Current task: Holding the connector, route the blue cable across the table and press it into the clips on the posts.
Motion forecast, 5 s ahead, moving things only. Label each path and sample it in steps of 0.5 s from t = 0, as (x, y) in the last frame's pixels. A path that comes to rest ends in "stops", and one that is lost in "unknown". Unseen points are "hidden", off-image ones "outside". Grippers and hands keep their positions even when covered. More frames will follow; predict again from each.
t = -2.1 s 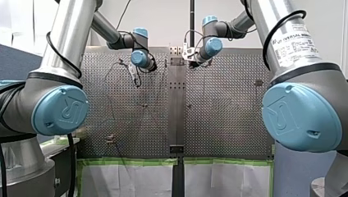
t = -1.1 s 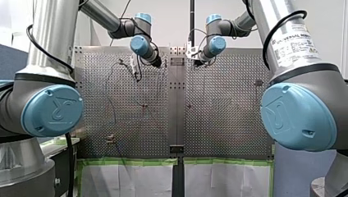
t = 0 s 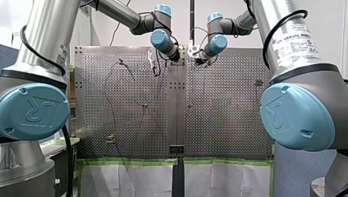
robot's left gripper: (177, 56) (178, 58) (178, 61) (178, 63) (177, 63) (177, 65) (175, 60) (173, 66) (174, 84) (175, 105) (178, 105)
robot's right gripper: (197, 61) (197, 62) (197, 61) (197, 62) (197, 62) (197, 62) (195, 68) (195, 72) (197, 77) (199, 88) (200, 98)

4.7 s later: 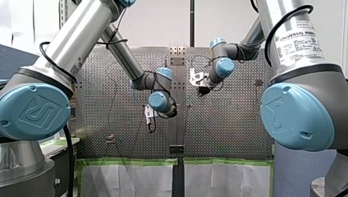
blue cable with connector: (140, 100) (142, 100) (143, 100) (144, 100) (145, 101) (146, 101) (147, 101) stops
robot's left gripper: (174, 111) (177, 104) (176, 108) (178, 106) (181, 107) (181, 106) (185, 107) (182, 109) (180, 102) (178, 103) (179, 106)
robot's right gripper: (200, 92) (200, 100) (206, 100) (208, 103) (212, 104) (215, 105) (216, 106) (220, 108) (222, 105) (221, 103) (219, 104)

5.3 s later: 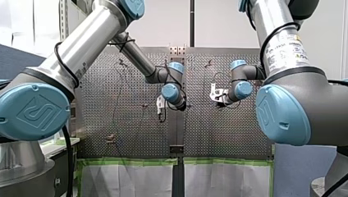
robot's left gripper: (184, 105) (185, 105) (198, 101) (201, 98) (203, 104) (204, 106) (203, 103) (203, 103) (202, 103) (202, 94) (203, 99)
robot's right gripper: (218, 104) (219, 104) (219, 104) (220, 104) (221, 103) (220, 104) (221, 103) (221, 103) (220, 98) (219, 85) (220, 86)

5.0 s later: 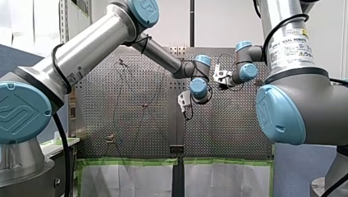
blue cable with connector: (150, 97) (150, 97) (150, 97) (150, 96) (150, 95) (151, 94) (152, 92) (153, 91) stops
robot's left gripper: (203, 99) (204, 92) (203, 93) (202, 95) (201, 89) (202, 77) (203, 65) (200, 65) (203, 67) (198, 65) (199, 66)
robot's right gripper: (220, 86) (218, 86) (216, 86) (215, 86) (216, 83) (217, 72) (220, 66) (222, 59) (225, 61) (228, 59) (230, 59)

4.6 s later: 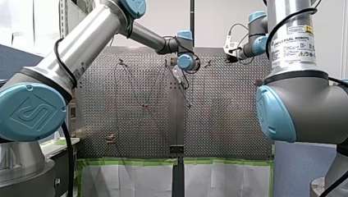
robot's left gripper: (196, 64) (200, 67) (201, 70) (202, 72) (201, 61) (190, 52) (189, 78) (187, 91) (183, 99) (176, 106) (161, 112)

